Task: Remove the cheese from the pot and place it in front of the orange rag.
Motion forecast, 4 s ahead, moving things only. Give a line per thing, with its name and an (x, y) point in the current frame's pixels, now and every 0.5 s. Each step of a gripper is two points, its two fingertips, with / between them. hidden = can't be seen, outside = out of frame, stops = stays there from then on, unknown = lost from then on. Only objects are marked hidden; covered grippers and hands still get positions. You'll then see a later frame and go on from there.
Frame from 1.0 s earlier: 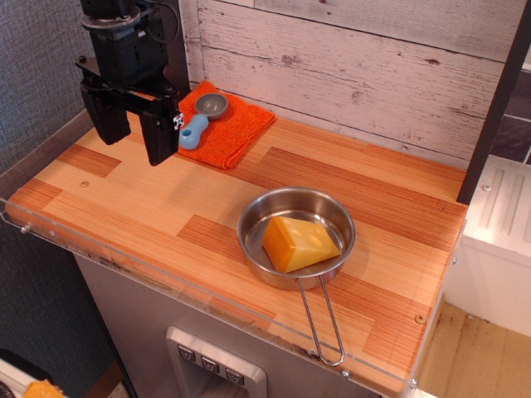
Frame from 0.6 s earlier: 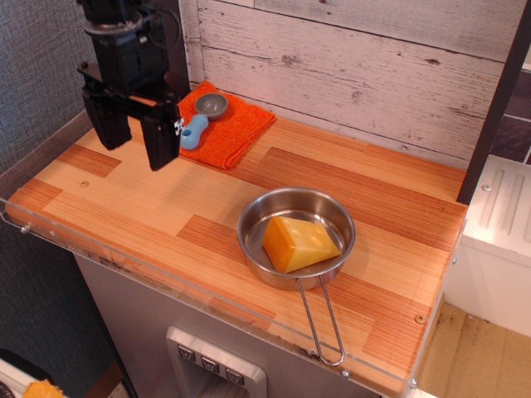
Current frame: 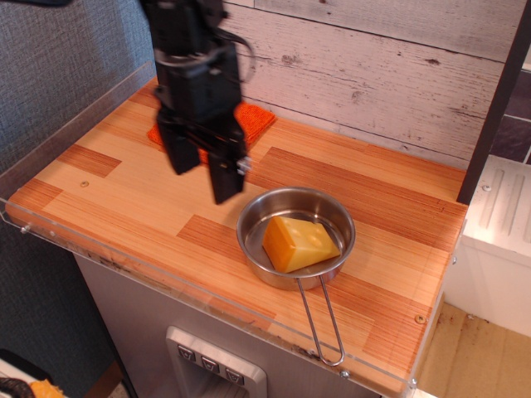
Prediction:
yellow cheese wedge: (297, 243) (297, 243) (297, 243) (299, 242) (291, 210) (218, 187) (149, 195) (140, 203) (141, 210)
steel pot with wire handle: (296, 240) (296, 240) (296, 240) (297, 240) (304, 240) (313, 242) (317, 246) (317, 250) (314, 254)
black robot gripper: (187, 168)/(228, 198) (212, 190)/(252, 223) (236, 212)/(276, 249) (258, 230)/(296, 268) (250, 206)/(286, 236) (178, 185)/(219, 210) (111, 195)/(155, 216) (102, 178)/(150, 198) (105, 143)/(157, 164)

